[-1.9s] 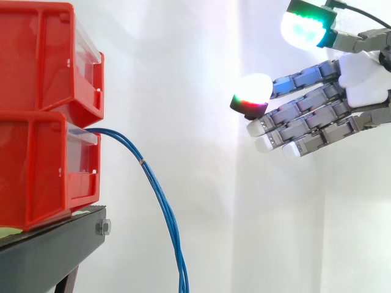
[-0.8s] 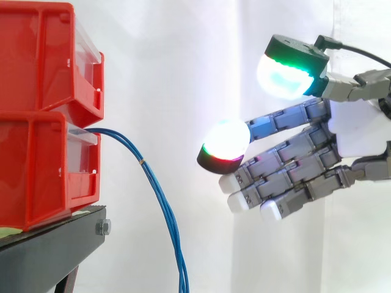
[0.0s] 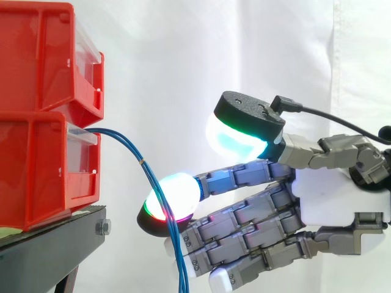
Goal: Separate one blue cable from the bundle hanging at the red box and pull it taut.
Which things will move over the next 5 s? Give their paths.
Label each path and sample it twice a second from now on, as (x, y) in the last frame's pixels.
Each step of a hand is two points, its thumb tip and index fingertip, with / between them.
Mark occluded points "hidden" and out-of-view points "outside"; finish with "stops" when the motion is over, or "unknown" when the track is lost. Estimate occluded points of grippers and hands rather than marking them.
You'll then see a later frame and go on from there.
single blue cable: (161, 192) (161, 192) (160, 192) (157, 192) (160, 192) (164, 193) (177, 187) (199, 176) (203, 173) (203, 174) (206, 173)
bundle of blue cables: (159, 193) (159, 193) (157, 193) (155, 193) (157, 193) (161, 194) (175, 188) (197, 177) (202, 175) (202, 175) (205, 174)
five-fingered robot hand: (215, 144)/(155, 190) (170, 175)/(108, 225) (168, 159)/(97, 215) (170, 146)/(92, 220) (172, 154)/(106, 229) (174, 160)/(121, 222) (176, 142)/(134, 195) (178, 112)/(150, 159) (179, 120)/(161, 158) (179, 150)/(168, 160) (179, 142)/(173, 159)

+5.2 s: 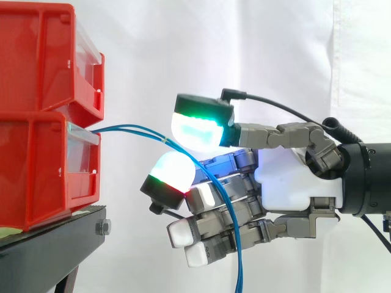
single blue cable: (208, 172) (203, 175) (196, 181) (193, 183) (194, 181) (198, 176) (206, 175) (208, 175) (209, 172) (209, 168) (215, 162)
bundle of blue cables: (206, 173) (201, 176) (194, 183) (192, 184) (192, 183) (195, 178) (203, 177) (205, 177) (206, 174) (207, 170) (213, 164)
five-fingered robot hand: (180, 139)/(175, 159) (188, 136)/(180, 170) (189, 154)/(185, 192) (188, 157)/(182, 193) (182, 143)/(173, 178) (175, 125)/(161, 159) (172, 127)/(159, 161) (170, 122)/(159, 160) (168, 127)/(161, 156) (166, 135)/(162, 151) (171, 128)/(173, 146)

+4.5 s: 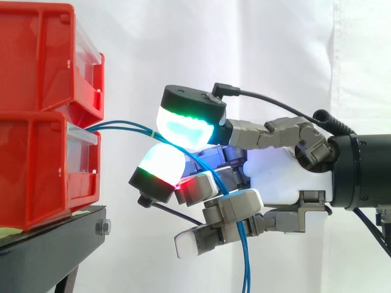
single blue cable: (209, 168) (215, 162) (220, 157) (222, 156) (224, 155) (226, 154) (227, 153) (226, 153) (229, 149) stops
bundle of blue cables: (207, 170) (213, 164) (218, 158) (220, 158) (222, 157) (224, 156) (225, 155) (224, 155) (227, 152) (230, 150) (229, 149)
five-fingered robot hand: (166, 135)/(162, 151) (171, 128)/(173, 146) (175, 123)/(181, 142) (177, 123)/(180, 142) (179, 114)/(179, 140) (180, 103)/(179, 136) (179, 105)/(180, 135) (177, 116)/(182, 135) (189, 128)/(183, 130) (180, 113)/(187, 130) (178, 111)/(188, 130)

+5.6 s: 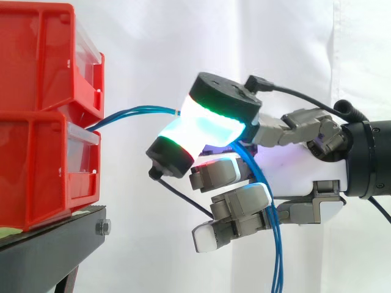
single blue cable: (235, 143) (239, 142) (238, 141) (238, 140) (237, 141) (232, 146) (229, 145) (227, 145) (225, 146) (225, 147) (234, 146)
bundle of blue cables: (233, 145) (236, 144) (236, 143) (236, 143) (235, 143) (231, 148) (227, 146) (225, 147) (223, 148) (223, 149) (226, 150)
five-fingered robot hand: (189, 126)/(186, 123) (183, 103)/(186, 120) (184, 101)/(187, 120) (185, 100)/(189, 119) (185, 100)/(189, 120) (179, 107)/(189, 125) (181, 107)/(189, 123) (181, 108)/(187, 124) (180, 109)/(185, 125) (180, 113)/(186, 126) (185, 114)/(187, 124)

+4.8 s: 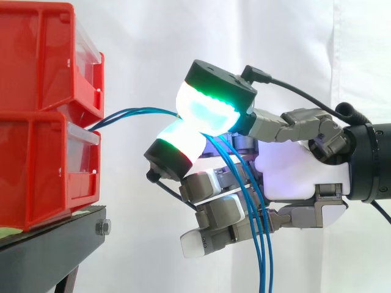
single blue cable: (231, 147) (236, 145) (233, 147) (230, 149) (236, 144) (236, 141) (235, 143) (235, 144) (231, 153) (226, 157) (221, 159)
bundle of blue cables: (221, 151) (231, 150) (228, 150) (225, 152) (213, 157) (201, 161) (200, 162) (201, 163) (181, 175) (171, 180) (166, 181)
five-fingered robot hand: (185, 117)/(186, 125) (185, 109)/(187, 123) (180, 103)/(187, 126) (181, 109)/(188, 126) (187, 111)/(189, 121) (188, 105)/(188, 119) (179, 102)/(188, 121) (177, 103)/(189, 122) (180, 115)/(189, 134) (181, 120)/(189, 141) (182, 120)/(187, 146)

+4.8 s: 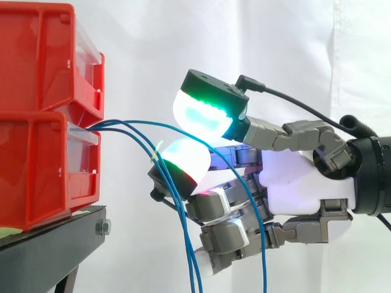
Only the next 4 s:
single blue cable: (223, 158) (217, 161) (222, 162) (231, 165) (237, 167) (237, 169) stops
bundle of blue cables: (167, 181) (164, 182) (166, 183) (161, 184) (157, 186) stops
five-fingered robot hand: (181, 123)/(189, 144) (183, 117)/(185, 148) (180, 131)/(187, 149) (184, 132)/(191, 149) (187, 131)/(194, 149) (188, 133)/(195, 151) (188, 136)/(196, 153) stops

